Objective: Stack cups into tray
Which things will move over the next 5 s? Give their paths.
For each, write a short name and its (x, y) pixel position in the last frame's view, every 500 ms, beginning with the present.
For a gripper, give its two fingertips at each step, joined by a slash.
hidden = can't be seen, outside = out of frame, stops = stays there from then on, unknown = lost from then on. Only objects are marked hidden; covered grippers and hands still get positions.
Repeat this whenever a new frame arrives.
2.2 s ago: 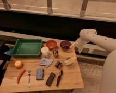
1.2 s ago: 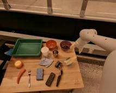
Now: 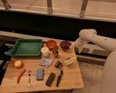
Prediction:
small metal cup: (55, 53) (55, 53) (55, 53) (55, 53) (55, 53) (55, 53) (55, 53) (56, 53) (56, 53) (55, 51) (53, 49)
robot's right gripper: (72, 48)/(81, 52) (64, 47)/(74, 50) (58, 47)/(68, 49) (55, 49)/(65, 50) (55, 50)/(64, 51) (55, 51)/(64, 52) (56, 51)/(65, 53) (58, 53)/(63, 54) (59, 53)/(61, 53) (59, 51)/(61, 51) (58, 47)/(60, 48)

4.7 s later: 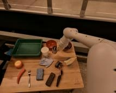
small metal cup: (55, 50) (51, 48) (48, 47) (44, 46) (40, 46) (42, 44) (43, 43) (44, 44) (44, 46) (45, 48) (45, 51)
robot's right gripper: (59, 50)/(61, 50) (56, 47)/(58, 47) (51, 46)/(53, 46) (49, 46)/(52, 46) (43, 46)/(46, 45) (46, 43)/(49, 43) (48, 43)/(50, 43) (48, 44)/(50, 44) (48, 46)/(51, 46) (45, 47)/(54, 48) (44, 47)/(54, 48)

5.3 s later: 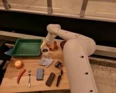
small metal cup: (45, 52) (45, 52) (45, 52) (45, 52) (44, 52) (42, 49) (40, 44) (38, 46) (36, 47) (35, 48) (35, 49)
white cup: (45, 52) (45, 52) (45, 52) (45, 52) (44, 52) (42, 49) (40, 44) (38, 46) (36, 47) (35, 48) (35, 49)
robot's right gripper: (43, 48)/(53, 48) (43, 48)/(53, 49) (45, 50)/(55, 51) (47, 50)/(53, 51) (49, 51)/(49, 51) (47, 47)/(48, 48) (45, 42)/(46, 42) (41, 42)/(42, 42) (40, 44)/(40, 44) (39, 46)/(40, 46) (36, 48)/(42, 48)

